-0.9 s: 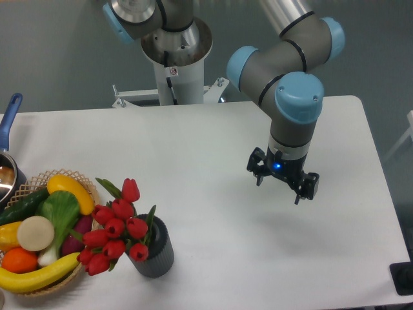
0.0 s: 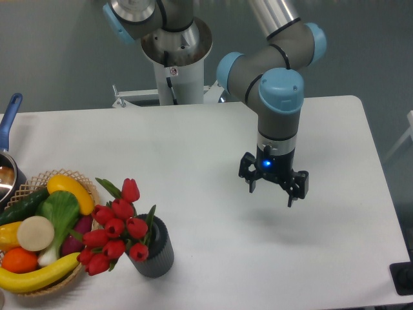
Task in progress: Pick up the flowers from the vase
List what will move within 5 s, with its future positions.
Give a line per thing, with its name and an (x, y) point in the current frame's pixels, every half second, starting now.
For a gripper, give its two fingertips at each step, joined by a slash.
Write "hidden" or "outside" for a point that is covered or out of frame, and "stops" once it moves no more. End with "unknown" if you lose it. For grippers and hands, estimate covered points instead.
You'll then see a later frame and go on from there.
red tulip bouquet: (118, 230) (118, 230) (118, 230) (118, 230) (118, 230) (117, 229) (116, 233) (119, 229) (121, 218) (124, 205) (127, 192)
gripper: (289, 203)/(254, 191) (254, 217)/(218, 201) (203, 227)/(169, 201) (176, 233)/(147, 201) (164, 246)/(136, 212) (143, 251)/(118, 216) (128, 243)/(123, 234) (129, 237)/(129, 237) (125, 225)/(125, 225) (125, 216)/(125, 215) (120, 206)/(119, 205)

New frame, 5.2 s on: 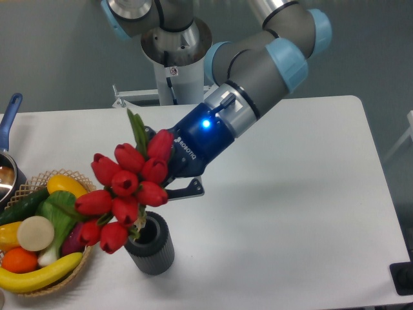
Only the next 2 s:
red tulip bouquet: (128, 187) (159, 173) (239, 169) (296, 202) (289, 207)
gripper: (125, 202)/(125, 201) (157, 190)/(156, 189) (224, 187)/(223, 186) (289, 211)/(288, 211) (289, 206)/(289, 206)

